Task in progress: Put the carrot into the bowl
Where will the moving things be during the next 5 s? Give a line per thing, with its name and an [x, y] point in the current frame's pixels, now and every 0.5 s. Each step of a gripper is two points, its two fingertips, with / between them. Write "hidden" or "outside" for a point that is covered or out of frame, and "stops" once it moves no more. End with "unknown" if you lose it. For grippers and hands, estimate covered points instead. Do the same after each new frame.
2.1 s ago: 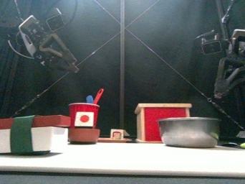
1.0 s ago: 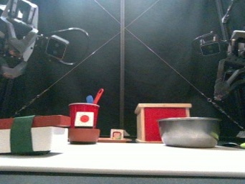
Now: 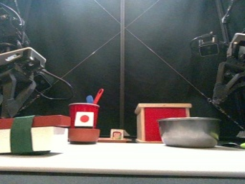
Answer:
orange toy carrot with green leaves: hidden hidden hidden [34, 95] [120, 89] [172, 101] [182, 106] [193, 112] [195, 112] stops
left gripper: [3, 125]/[11, 118] [2, 125]/[9, 122] [25, 104]/[32, 104] [54, 78]/[61, 80] [127, 73]/[132, 74] [179, 83]/[183, 82] [170, 89]/[181, 84] [162, 95]/[179, 86] [133, 93]/[150, 82] [94, 106]/[110, 100] [80, 105]/[105, 95]
right gripper: [214, 103]/[218, 103] [214, 103]/[218, 103] [214, 102]/[218, 102] [214, 101]/[219, 101] [214, 99]/[218, 100] [223, 95]/[228, 96] [229, 97]/[234, 97] [235, 98]/[240, 98] [237, 99]/[242, 99] [237, 99]/[242, 99] [234, 102]/[239, 103]

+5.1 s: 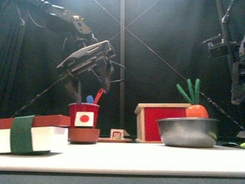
white cube with red dot: [84, 119] [84, 120] [84, 120] [84, 118] [84, 114] [98, 105] [136, 96] [160, 98] hidden hidden hidden
left gripper: [78, 104]/[106, 93] [76, 110]/[104, 101] [74, 116]/[102, 109] [73, 116]/[99, 111] [74, 111]/[96, 109] [89, 103]/[108, 100] [126, 95]/[145, 90] [147, 96]/[166, 91] [140, 92]/[158, 87] [133, 87]/[151, 83] [129, 85]/[146, 81]
right gripper: [233, 103]/[238, 104] [235, 106]/[240, 107] [236, 109]/[241, 110] [237, 111]/[242, 112] [237, 111]/[242, 112] [237, 111]/[242, 112] [237, 110]/[242, 111] [237, 108]/[242, 109] outside outside outside

